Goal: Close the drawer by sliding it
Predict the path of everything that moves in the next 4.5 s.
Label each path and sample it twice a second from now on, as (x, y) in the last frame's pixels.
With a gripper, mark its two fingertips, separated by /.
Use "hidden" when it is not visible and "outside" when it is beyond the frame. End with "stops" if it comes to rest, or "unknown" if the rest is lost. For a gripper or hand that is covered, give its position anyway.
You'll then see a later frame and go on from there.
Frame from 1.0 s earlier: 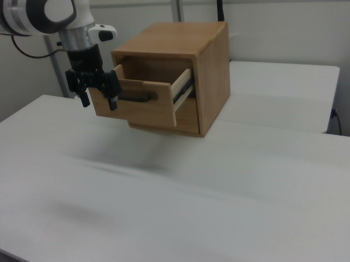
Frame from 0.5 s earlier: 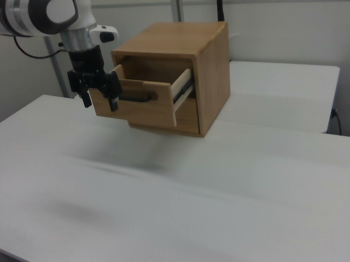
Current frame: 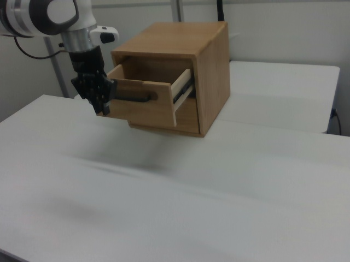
wooden drawer with black handle: (148, 90) (148, 90) (149, 89) (151, 86) (157, 80) (164, 73) (168, 69) stops
gripper: (108, 114)/(100, 113) (115, 118)/(115, 118) (128, 121)/(128, 121) (134, 113)/(134, 113) (148, 96)/(147, 96) (159, 83)/(159, 83) (159, 81)/(159, 81) (148, 96)/(148, 96) (126, 104)/(126, 104) (110, 108)/(109, 108)

